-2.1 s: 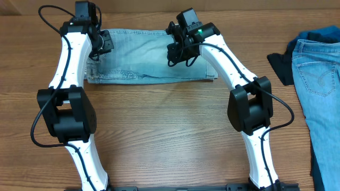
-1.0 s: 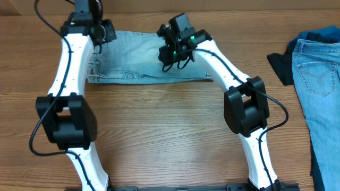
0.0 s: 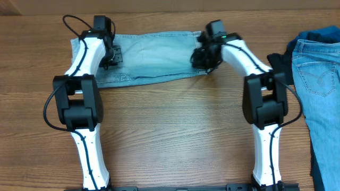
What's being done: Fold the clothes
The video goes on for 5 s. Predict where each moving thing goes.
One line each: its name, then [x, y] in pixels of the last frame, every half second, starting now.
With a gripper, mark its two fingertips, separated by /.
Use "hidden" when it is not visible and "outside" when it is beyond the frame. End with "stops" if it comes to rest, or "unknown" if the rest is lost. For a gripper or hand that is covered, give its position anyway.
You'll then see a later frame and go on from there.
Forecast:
light blue denim shorts: [137, 59] [136, 59] [136, 59] [139, 59] [158, 58] [159, 60] [159, 60] [158, 60] [157, 61] [152, 61] [156, 63]
robot's left gripper: [111, 63]/[113, 63] [114, 48]/[117, 47] [129, 45]/[132, 45] [116, 49]/[118, 49] [106, 48]/[113, 47] [105, 33]/[116, 32] [94, 48]/[113, 43] [94, 57]/[112, 52] [94, 57]/[112, 52] [94, 57]/[112, 52] [99, 50]/[117, 44]
robot's right gripper: [195, 65]/[195, 65] [201, 52]/[201, 52] [177, 51]/[177, 51] [188, 50]/[189, 50] [210, 55]/[210, 55] [214, 58]/[215, 59] [221, 52]/[241, 55] [213, 68]/[232, 68] [205, 73]/[223, 72] [210, 76]/[211, 76] [216, 76]/[217, 76]

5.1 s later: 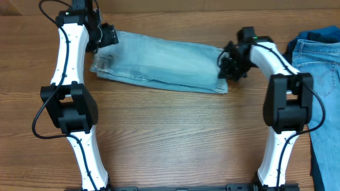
light blue denim shorts: [158, 63] [193, 64] [185, 59] [170, 58] [165, 57] [162, 58] stops
robot's left gripper: [100, 45]/[117, 40] [100, 43]/[118, 37] [96, 45]/[115, 40] [77, 52]/[96, 45] [75, 53]/[95, 47] [75, 54]/[95, 48] [82, 49]/[98, 43] [138, 41]/[138, 41] [150, 39]/[150, 39] [150, 56]/[150, 56] [148, 53]/[148, 53]
robot's right gripper: [223, 77]/[224, 77] [257, 72]/[258, 72] [228, 48]/[229, 48] [189, 35]/[190, 35] [165, 38]/[165, 37] [143, 55]/[145, 54] [132, 60]/[152, 52] [196, 46]/[196, 46] [181, 46]/[181, 46] [172, 65]/[172, 65] [173, 72]/[173, 72]

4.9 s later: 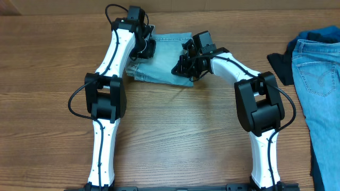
light blue denim shorts: [160, 59] [160, 59] [160, 59] [160, 59] [160, 59] [160, 59] [160, 59] [162, 58] [166, 57] [169, 56] [164, 31]
robot's left gripper: [149, 56]/[149, 56] [140, 45]/[140, 45] [141, 68]/[141, 68] [141, 69]/[141, 69] [139, 62]/[139, 62] [121, 66]/[144, 62] [130, 75]/[149, 71] [134, 73]/[153, 70] [144, 72]/[152, 71] [149, 69]/[150, 69] [154, 32]/[156, 32]
robot's right gripper: [173, 72]/[173, 72] [170, 62]/[170, 62] [176, 53]/[176, 53] [181, 54]/[181, 54] [181, 54]/[182, 55] [181, 54]/[182, 54] [181, 54]/[181, 54] [181, 54]/[181, 54] [184, 53]/[184, 53] [183, 54]/[183, 54] [225, 27]/[228, 28]

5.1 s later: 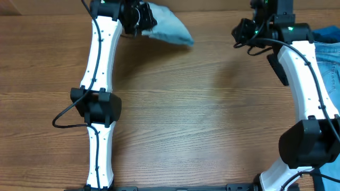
light blue denim shorts: [162, 24] [98, 18] [31, 30] [22, 34] [29, 43] [28, 39] [33, 42] [41, 56] [40, 59] [41, 65] [42, 71]
robot's left gripper: [152, 24]/[154, 23] [78, 18]/[80, 16] [8, 32]/[9, 29] outside [6, 41]/[7, 39] [4, 38]/[5, 35] [15, 45]/[16, 42] [22, 59]/[24, 57] [34, 76]/[36, 74] [36, 104]/[49, 84] [19, 82]/[19, 82]
robot's right gripper: [232, 33]/[236, 34] [230, 40]/[254, 48] stops

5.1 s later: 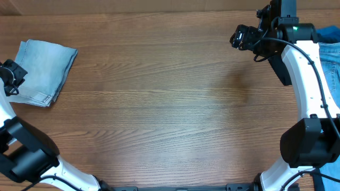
robot's left gripper: [17, 80]/[17, 80] [30, 89]/[30, 89] [39, 92]/[39, 92] [34, 59]/[34, 59] [61, 67]/[62, 66] [64, 65]/[67, 65] [58, 45]/[66, 41] [45, 21]/[65, 8] stops
robot's right gripper: [231, 40]/[255, 48] [231, 40]/[255, 48] [231, 40]/[255, 48] [231, 40]/[255, 48] [231, 40]/[255, 48] [231, 40]/[255, 48] [231, 40]/[255, 48] [231, 40]/[255, 48] [231, 40]/[255, 48] [233, 29]/[260, 34] [269, 82]/[308, 81]

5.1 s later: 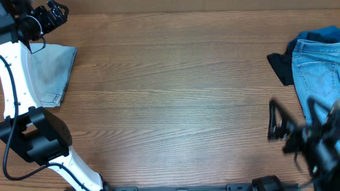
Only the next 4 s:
robot's left gripper: [45, 21]/[65, 8] [45, 21]/[65, 8] [45, 21]/[65, 8] [45, 21]/[65, 8] [45, 21]/[65, 8] [45, 21]/[65, 8] [45, 21]/[65, 8] outside [83, 61]/[117, 65]
robot's right gripper: [269, 103]/[307, 101] [247, 115]/[277, 111] [239, 106]/[266, 99] [239, 106]/[266, 100] [234, 109]/[259, 106] stops

